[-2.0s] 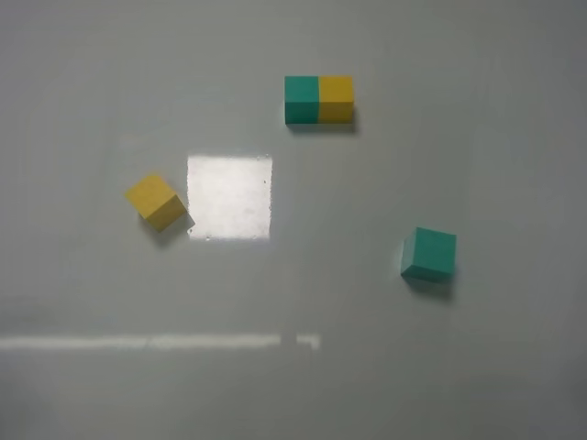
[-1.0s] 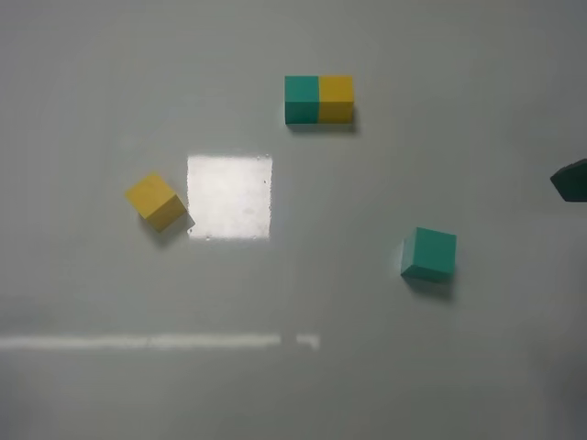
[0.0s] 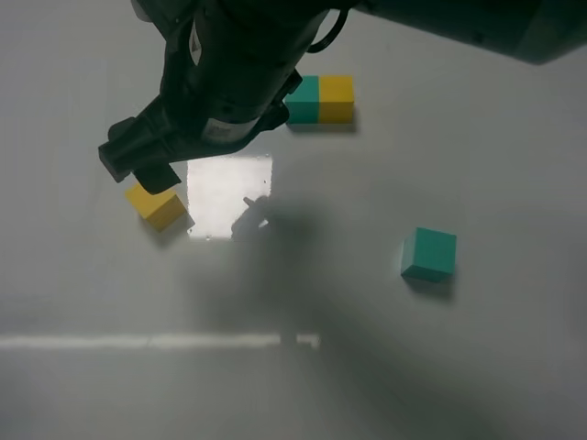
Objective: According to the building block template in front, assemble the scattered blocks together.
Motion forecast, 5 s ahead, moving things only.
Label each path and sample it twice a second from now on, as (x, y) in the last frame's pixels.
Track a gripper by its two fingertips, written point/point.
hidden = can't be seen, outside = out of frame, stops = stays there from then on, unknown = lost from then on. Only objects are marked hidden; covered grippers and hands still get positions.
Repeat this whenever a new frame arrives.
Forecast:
yellow cube: (156, 202) (156, 202) (156, 202) (156, 202) (156, 202) (188, 188) (324, 176) (489, 209) (514, 258) (477, 264) (451, 266)
teal cube: (428, 254) (428, 254) (428, 254) (428, 254) (428, 254) (428, 254) (428, 254) (428, 254) (428, 254) (426, 255) (405, 251)
black robot gripper: (161, 187)/(275, 123) (89, 197)/(212, 147) (105, 219)/(213, 159) (121, 228)/(210, 169) (136, 232)/(200, 181) (179, 209)/(208, 175) (311, 196)/(333, 155) (465, 231)/(487, 184) (491, 280)/(509, 234) (460, 285)/(476, 240) (432, 285)/(453, 242)

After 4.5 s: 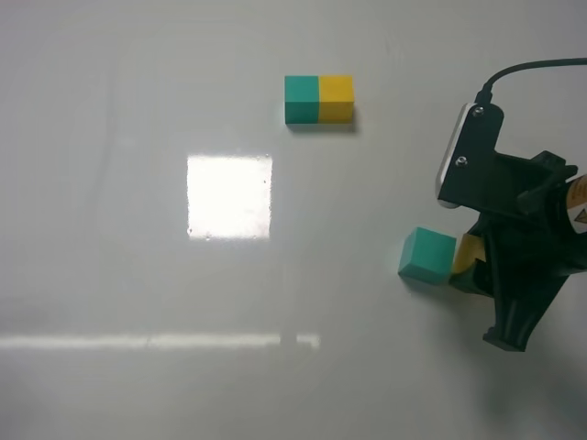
yellow cube: (478, 264) (452, 266) (435, 266) (430, 277) (427, 285) (425, 289) (424, 293) (426, 294) (424, 290) (421, 225) (362, 193)
teal cube: (427, 255) (405, 251) (393, 250) (390, 257) (389, 261) (389, 262) (389, 263) (394, 264) (394, 256) (383, 200) (320, 181)
black robot gripper: (461, 285)/(477, 240) (433, 285)/(454, 242) (415, 284)/(438, 241) (409, 294)/(436, 253) (400, 297)/(433, 255) (387, 293)/(431, 250) (378, 289)/(428, 246) (385, 294)/(426, 256) (390, 291)/(427, 257) (388, 237)/(416, 198) (337, 217)/(350, 173)

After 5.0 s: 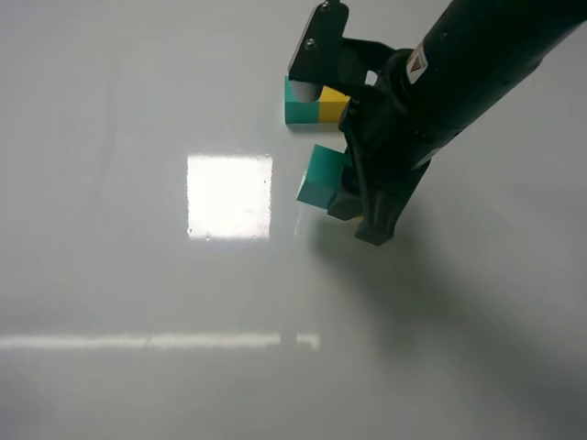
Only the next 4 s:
yellow cube: (365, 190) (330, 227) (325, 229) stops
teal cube: (323, 178) (287, 223) (283, 228) stops
black robot gripper: (339, 214)/(353, 170) (306, 252)/(311, 207) (304, 255)/(305, 209) (303, 260)/(305, 202) (302, 248)/(306, 180) (343, 196)/(375, 130) outside outside outside

